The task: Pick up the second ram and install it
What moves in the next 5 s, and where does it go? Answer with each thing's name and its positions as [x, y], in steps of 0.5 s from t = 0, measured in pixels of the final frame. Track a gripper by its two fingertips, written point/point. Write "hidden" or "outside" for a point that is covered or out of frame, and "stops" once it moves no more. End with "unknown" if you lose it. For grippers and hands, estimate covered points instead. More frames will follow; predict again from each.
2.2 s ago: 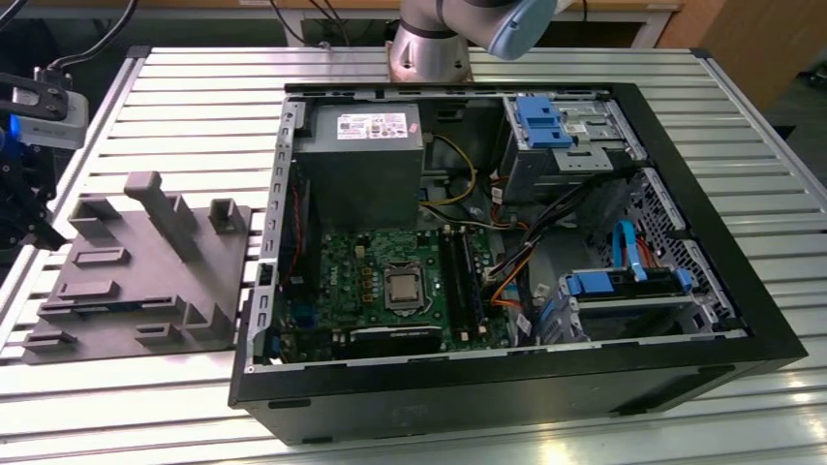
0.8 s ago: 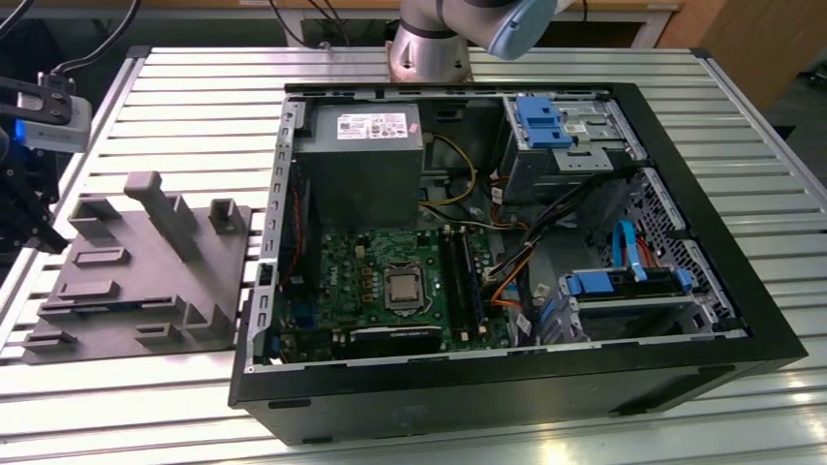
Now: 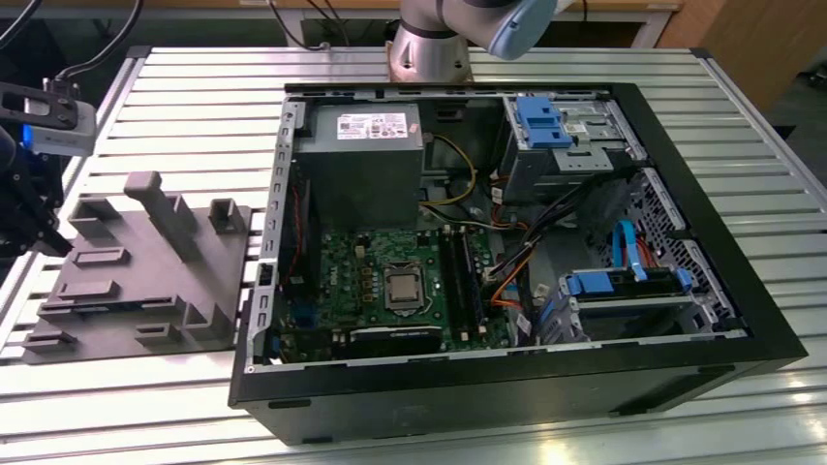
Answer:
gripper: [55, 250]/[55, 251] [58, 253]/[58, 253] [60, 255]/[60, 256] [62, 258]/[61, 258] [63, 260]/[63, 260] [64, 262]/[64, 263] [66, 266]/[66, 266] [67, 268]/[67, 269] stops

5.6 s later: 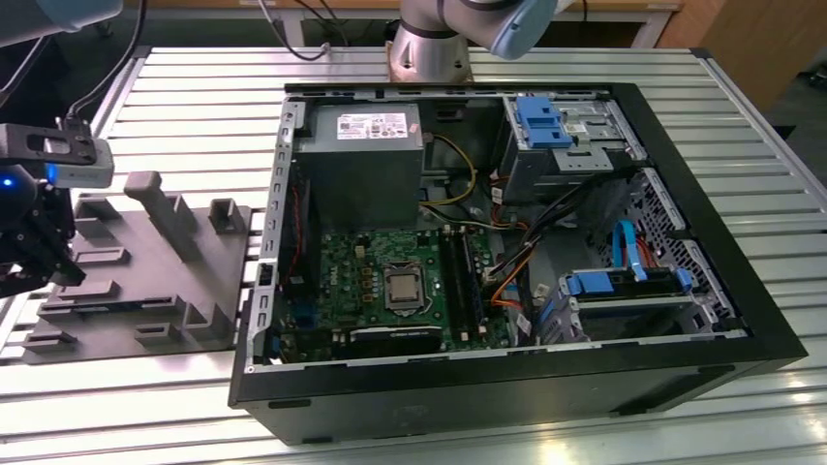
gripper: [70, 280]/[69, 280] [72, 283]/[71, 283] [76, 284]/[75, 285] [77, 286]/[77, 287] [80, 288]/[79, 289] [82, 291]/[82, 291] [84, 293]/[83, 293] [85, 294]/[85, 295] [87, 296]/[87, 297] stops

